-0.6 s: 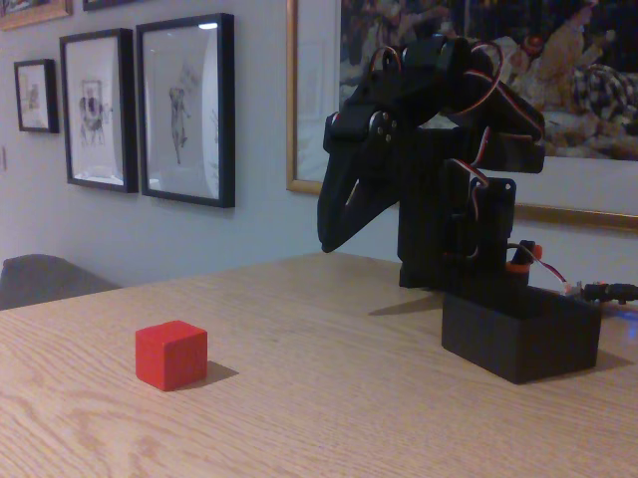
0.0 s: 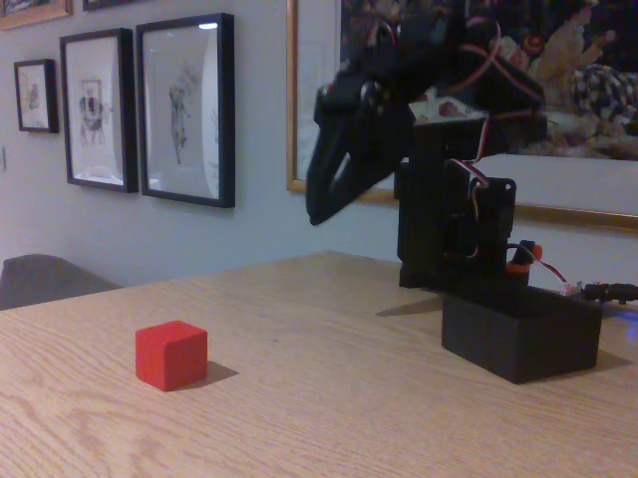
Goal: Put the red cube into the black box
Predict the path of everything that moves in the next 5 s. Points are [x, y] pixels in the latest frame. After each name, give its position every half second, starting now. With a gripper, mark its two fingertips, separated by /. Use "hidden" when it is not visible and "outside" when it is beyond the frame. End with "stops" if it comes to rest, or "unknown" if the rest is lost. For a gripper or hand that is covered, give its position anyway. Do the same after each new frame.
red cube: [171, 355] [171, 355] [171, 355] [167, 356] [143, 365] [139, 366] [142, 359] [159, 320] [177, 281] [308, 190] [450, 205]
black robot gripper: [312, 221]/[316, 224] [258, 244]/[279, 250] [203, 267]/[241, 276] [156, 292]/[209, 303] [138, 329]/[197, 333] [126, 338]/[188, 342] [120, 335]/[184, 339] [138, 311]/[194, 310] [156, 287]/[204, 281] [303, 198]/[325, 193] [462, 218]/[449, 213]

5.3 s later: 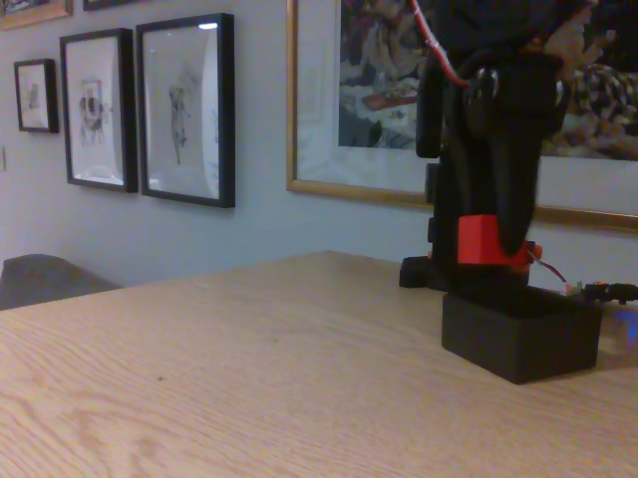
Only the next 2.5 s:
red cube: [493, 241] [522, 271] [508, 273] [509, 268] [509, 263] [509, 259]
black robot gripper: [510, 255]/[484, 249] [540, 287]/[508, 278] [524, 288]/[496, 279] [522, 282]/[498, 275] [520, 276]/[500, 270] [518, 271]/[501, 267]

